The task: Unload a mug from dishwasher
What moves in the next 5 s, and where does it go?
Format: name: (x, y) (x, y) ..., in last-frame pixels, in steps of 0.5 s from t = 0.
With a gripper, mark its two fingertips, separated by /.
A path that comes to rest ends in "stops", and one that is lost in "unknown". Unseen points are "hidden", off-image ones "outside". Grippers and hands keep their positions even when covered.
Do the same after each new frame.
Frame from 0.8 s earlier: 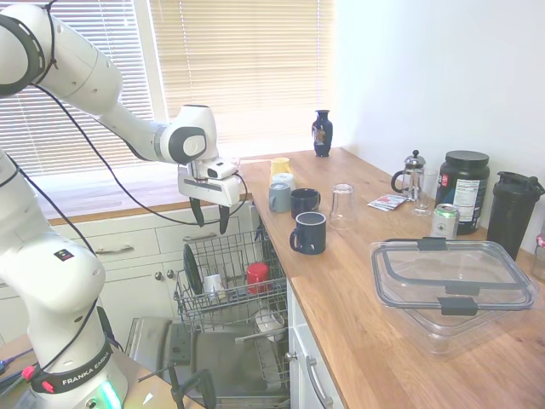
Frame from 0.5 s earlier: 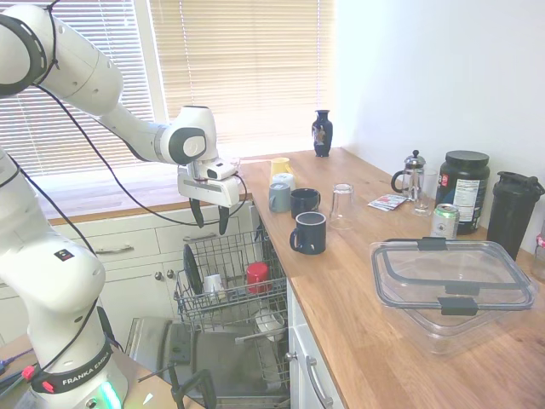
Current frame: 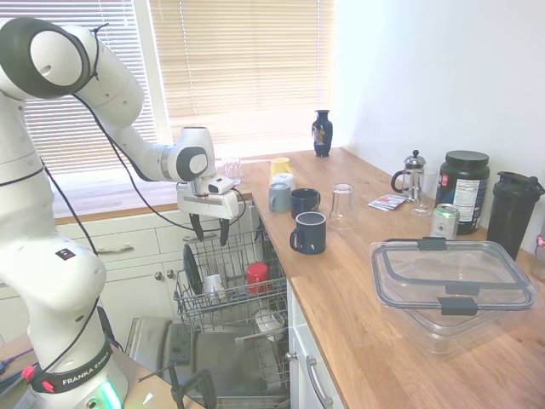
gripper: (225, 244)/(204, 240) (244, 261)/(222, 259) (253, 271)/(231, 270) (260, 278)/(238, 279) (265, 281)/(243, 284) (266, 280)/(244, 284) (267, 283)/(245, 287) (263, 285)/(241, 288) (264, 285)/(242, 289) (261, 285)/(243, 289) (261, 288)/(254, 290)

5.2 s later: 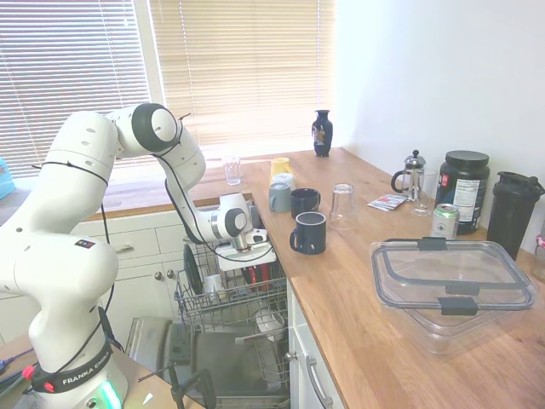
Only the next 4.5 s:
red mug: (257, 276) (257, 275) (256, 265) (251, 247) (248, 222) (252, 208) (263, 207) (277, 216) (285, 216) (283, 216)
gripper: (259, 287)/(256, 288) (258, 287)/(256, 287) (256, 277)/(253, 278) (249, 256)/(247, 257) (246, 234)/(244, 235) (249, 214)/(247, 215) (258, 218)/(256, 218) (269, 227)/(267, 227) (280, 228)/(278, 228) (277, 227)/(275, 227)

